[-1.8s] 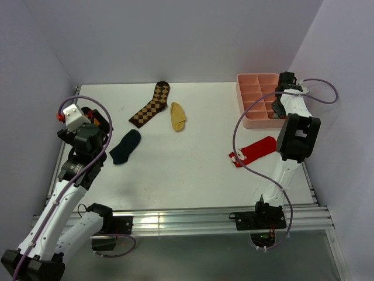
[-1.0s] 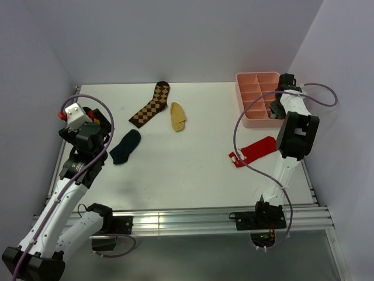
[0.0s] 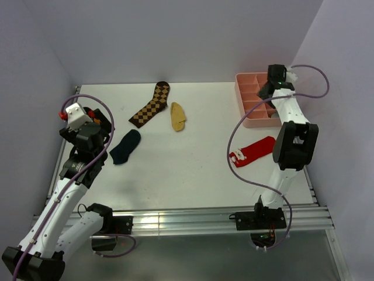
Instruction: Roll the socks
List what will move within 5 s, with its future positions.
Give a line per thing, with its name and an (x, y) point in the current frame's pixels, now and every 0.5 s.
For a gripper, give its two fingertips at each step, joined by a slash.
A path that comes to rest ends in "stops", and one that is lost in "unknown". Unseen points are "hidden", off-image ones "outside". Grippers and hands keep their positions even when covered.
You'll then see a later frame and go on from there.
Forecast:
mustard yellow sock: (178, 117) (178, 117) (181, 119) (188, 128) (184, 151) (185, 151) (187, 148) (194, 144) stops
robot's left gripper: (80, 130)/(101, 118) (82, 130)/(103, 118) (84, 130)/(105, 118) (92, 131)/(112, 121) (101, 134)/(121, 125) (102, 134)/(122, 125) (103, 135)/(123, 126) (103, 135)/(123, 126) stops
robot's right gripper: (262, 97)/(270, 104) (190, 106)/(196, 104) (175, 122)/(179, 120) (187, 134)/(190, 133) (178, 148)/(184, 147) (182, 134)/(187, 132) (196, 136)/(200, 135) (197, 128)/(203, 127) (179, 154)/(185, 150) (182, 156)/(187, 151) (182, 153)/(187, 149)

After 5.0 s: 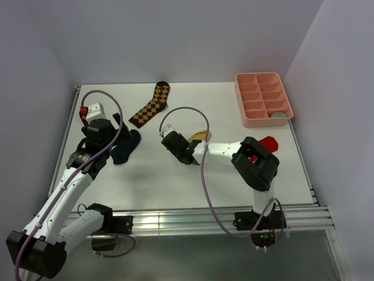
robot's left gripper: (106, 135)/(126, 127) (106, 135)/(126, 127) (108, 135)/(127, 128) (122, 137)/(140, 130) (150, 148)/(164, 141) (167, 156)/(176, 150) (175, 151)/(180, 147) (180, 149)/(180, 149) stops
robot's right gripper: (182, 153)/(187, 149) (181, 151)/(185, 147) (183, 148)/(183, 148) (178, 153)/(178, 153) (180, 153)/(180, 153) (182, 152)/(182, 152) (182, 152)/(182, 152) (182, 152)/(182, 152) (181, 152)/(186, 152) (179, 155)/(185, 153) (182, 153)/(182, 153)

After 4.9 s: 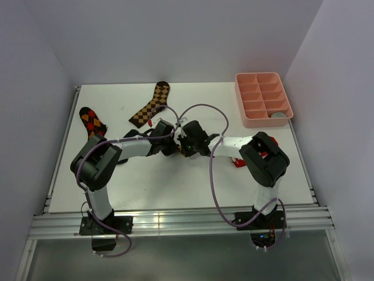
robot's left gripper: (179, 150)/(179, 150) (170, 150)/(176, 145) (172, 155)/(177, 151) (177, 153)/(178, 152) (177, 152)/(177, 152) (177, 153)/(177, 153) (177, 153)/(177, 153) (173, 152)/(177, 149) (173, 152)/(179, 147) (178, 154)/(183, 150) (182, 152)/(183, 151)

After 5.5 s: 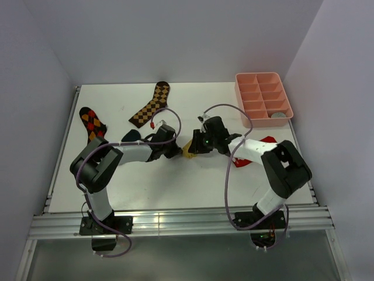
robot's left gripper: (181, 151)/(181, 151) (180, 152)/(180, 152) (180, 152)/(180, 152) (178, 152)/(178, 152) (179, 153)/(179, 153) (178, 153)/(178, 153) (177, 153)/(177, 153) (176, 153)/(176, 153) (172, 151)/(173, 150) (169, 151)/(176, 146) (172, 155)/(178, 150)
robot's right gripper: (189, 151)/(193, 151) (184, 154)/(188, 152) (183, 154)/(187, 152) (183, 156)/(187, 153) (182, 155)/(186, 153) (184, 158)/(188, 154) (180, 159)/(184, 155) (178, 158)/(183, 154) (178, 156)/(178, 156) (180, 155)/(180, 155) (182, 155)/(182, 155)

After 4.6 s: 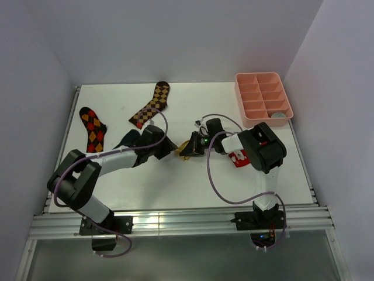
robot's left gripper: (170, 152)/(176, 147) (173, 154)/(179, 150) (180, 151)/(180, 151) (178, 152)/(178, 152) (177, 152)/(177, 152) (177, 152)/(177, 152) (177, 152)/(177, 152) (176, 152)/(176, 152) (170, 151)/(175, 147) (171, 149)/(177, 144) (176, 151)/(181, 147)

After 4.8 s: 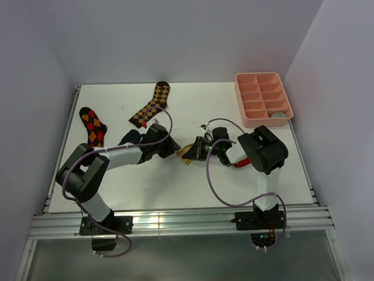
robot's left gripper: (174, 151)/(180, 147) (180, 144)/(186, 141) (184, 149)/(185, 148) (184, 148)/(184, 148) (180, 147)/(182, 147) (169, 151)/(177, 146) (175, 156)/(180, 151) (181, 154)/(181, 154) (180, 152)/(180, 152) stops
robot's right gripper: (183, 157)/(183, 157) (183, 157)/(183, 157) (184, 157)/(184, 157) (186, 157)/(186, 157) (185, 158)/(185, 158) (185, 158)/(185, 158) (185, 158)/(185, 158) (185, 157)/(186, 157) (184, 155)/(190, 152) (183, 159)/(188, 154) (182, 159)/(188, 154)

